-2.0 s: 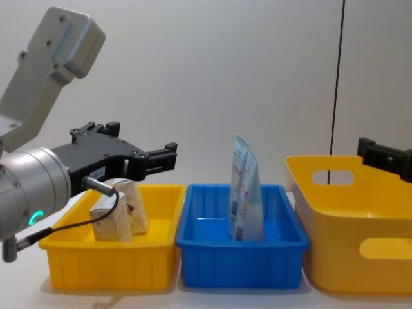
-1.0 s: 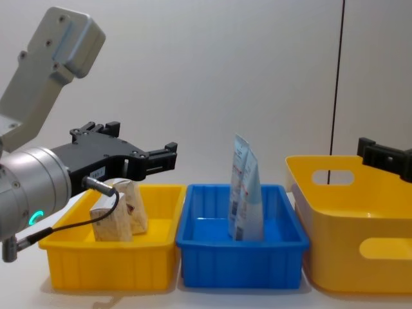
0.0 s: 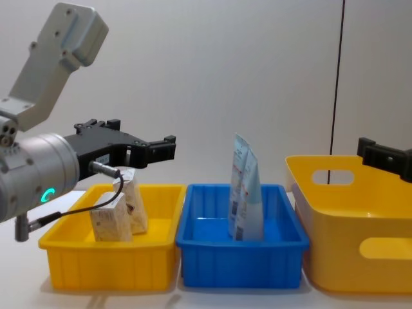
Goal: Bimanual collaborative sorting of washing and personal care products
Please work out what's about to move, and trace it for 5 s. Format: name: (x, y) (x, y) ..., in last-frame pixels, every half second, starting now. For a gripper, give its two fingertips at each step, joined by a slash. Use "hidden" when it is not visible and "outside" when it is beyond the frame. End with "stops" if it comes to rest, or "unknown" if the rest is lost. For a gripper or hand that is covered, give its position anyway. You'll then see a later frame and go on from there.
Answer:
white patterned soap box: (112, 223) (112, 223) (112, 223) (112, 223) (112, 223) (112, 223) (112, 223) (112, 223) (112, 222) (112, 222) (114, 195)
left gripper: (171, 144)/(115, 127) (165, 148)/(107, 137) (151, 165)/(93, 158) (144, 186)/(84, 178) (142, 201)/(83, 193) (139, 208)/(80, 202) (136, 210)/(78, 206) (135, 211)/(83, 208) (130, 210)/(92, 208) (125, 210)/(100, 209) (125, 182)/(102, 179)

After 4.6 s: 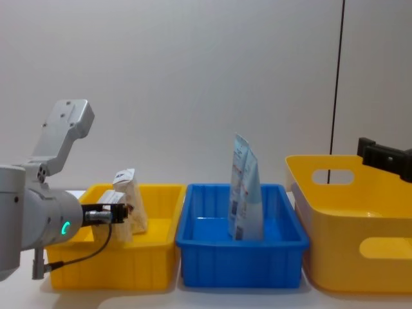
white patterned soap box: (112, 221) (115, 189) (118, 156) (123, 123) (140, 97) (170, 85) (223, 87) (268, 100) (268, 113) (253, 123) (249, 128)
left gripper: (124, 210)/(102, 209) (125, 176)/(101, 172) (126, 141)/(101, 135) (129, 107)/(103, 99) (143, 79)/(116, 69) (171, 66)/(144, 53) (222, 67)/(197, 50) (268, 81)/(246, 61) (271, 95)/(248, 74) (254, 106)/(234, 84) (248, 109)/(231, 87)

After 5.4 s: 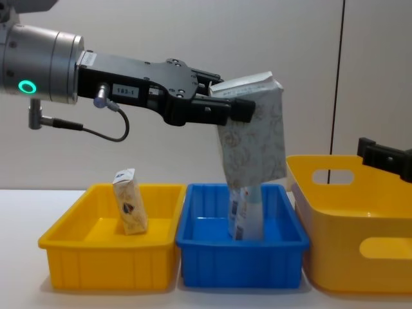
right gripper: (363, 147)/(411, 135) (361, 144)/(411, 134) (353, 138)/(403, 130) (341, 132)/(380, 122) (329, 132)/(357, 121) (321, 129)/(340, 118) (326, 123)/(338, 112) (332, 127)/(337, 110) (313, 138)/(314, 110) (289, 150)/(288, 116) (262, 159)/(263, 120)

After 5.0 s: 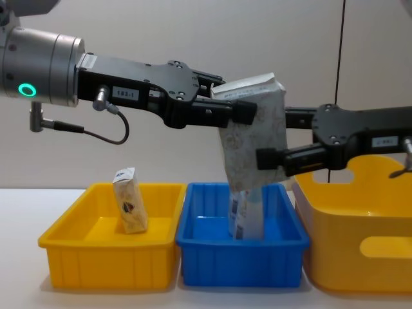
white patterned soap box: (252, 132) (252, 132) (250, 131) (248, 131) (248, 130) (270, 127) (321, 124) (353, 119) (386, 115) (402, 118) (406, 125)
left gripper: (250, 113)/(233, 91) (250, 113)/(233, 91) (248, 112)/(232, 90) (251, 118)/(237, 89) (252, 125)/(238, 87) stops
right gripper: (262, 159)/(263, 120) (241, 159)/(244, 121) (233, 153)/(234, 131) (232, 150)/(233, 131) (232, 148)/(233, 130) (252, 145)/(253, 128) (300, 142)/(303, 125) (333, 135)/(339, 121) (366, 127)/(374, 116) (385, 127)/(394, 119) (396, 133)/(402, 126)

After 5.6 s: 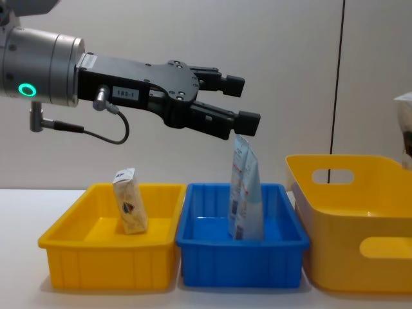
white patterned soap box: (411, 133) (410, 138) (406, 141) (402, 142) (401, 142) (387, 139) (368, 139) (360, 142) (357, 145) (343, 151) (336, 215)
right gripper: (408, 139)/(411, 134) (399, 143)/(411, 139) (392, 145)/(409, 142) (389, 145)/(406, 141) (388, 145)/(405, 141) (373, 143)/(390, 140) (353, 144)/(371, 141) (346, 147)/(363, 143) (343, 150)/(360, 146) (330, 157)/(348, 153) (330, 156)/(375, 147)

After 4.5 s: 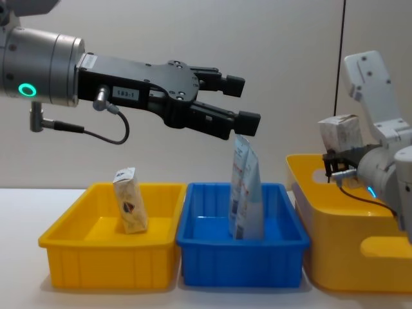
white patterned soap box: (343, 151) (336, 215) (321, 218) stops
right gripper: (330, 157)/(348, 153) (330, 156)/(375, 147) (330, 148)/(388, 138) (319, 149)/(379, 136) (301, 170)/(364, 154) (284, 183)/(345, 165) (265, 190)/(324, 171) (243, 192)/(301, 173) (241, 194)/(297, 177) (231, 194)/(286, 177) (225, 191)/(279, 174)

